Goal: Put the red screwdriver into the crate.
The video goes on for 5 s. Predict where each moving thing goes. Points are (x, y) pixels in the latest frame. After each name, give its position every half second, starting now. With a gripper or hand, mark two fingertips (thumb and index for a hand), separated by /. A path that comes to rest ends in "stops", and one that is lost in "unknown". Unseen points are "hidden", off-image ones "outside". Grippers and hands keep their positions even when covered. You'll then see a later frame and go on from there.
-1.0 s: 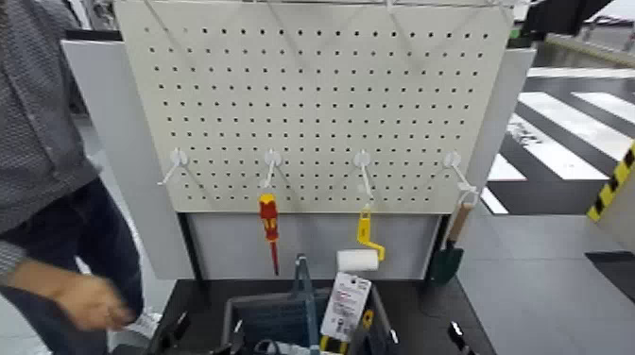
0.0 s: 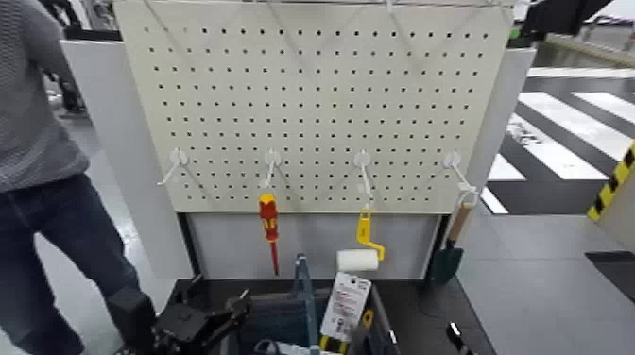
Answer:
red and yellow screwdriver: (271, 228) (271, 228) (271, 228) (271, 228) (271, 228) (272, 228) (269, 230) (261, 230) (253, 230) (244, 233) (246, 263)
robot's left gripper: (204, 285)/(248, 300) (214, 254)/(251, 274) (233, 231)/(267, 254) (251, 221)/(282, 245) (265, 216)/(288, 233) (283, 224)/(288, 227) (284, 226)/(288, 228) (282, 221)/(285, 224) (275, 210)/(279, 213) (261, 227)/(265, 229) (263, 258)/(267, 259)

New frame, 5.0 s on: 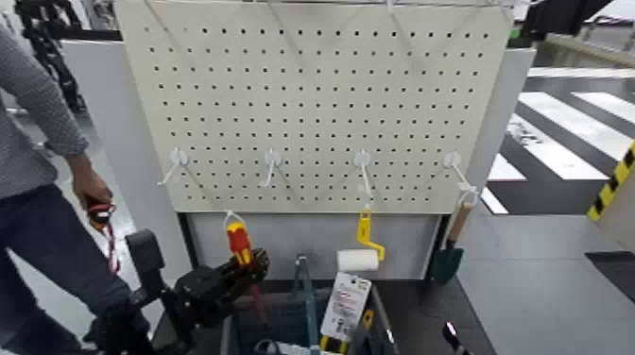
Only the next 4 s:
red and yellow screwdriver: (246, 263) (257, 302) (269, 316) (283, 331) (299, 348) stops
stopwatch with red lanyard: (100, 214) (99, 216) (99, 216) (99, 215) (100, 214) (107, 212) (120, 206) hidden hidden
hand on the left: outside outside outside outside outside outside outside (140, 284)/(143, 296) (270, 290)/(269, 299)
hand on the right: (85, 209)/(109, 205) (84, 211)/(108, 206) (84, 211)/(108, 206) (84, 210)/(108, 205) (85, 209)/(109, 204) (94, 207)/(113, 202) (110, 202)/(120, 198) outside outside
robot's left gripper: (263, 258)/(267, 259) (273, 294)/(276, 295) (286, 311)/(289, 312) (277, 309)/(292, 314) (234, 284)/(266, 296) (204, 284)/(248, 296) (188, 304)/(241, 314) (177, 314)/(238, 325) (179, 314)/(240, 326)

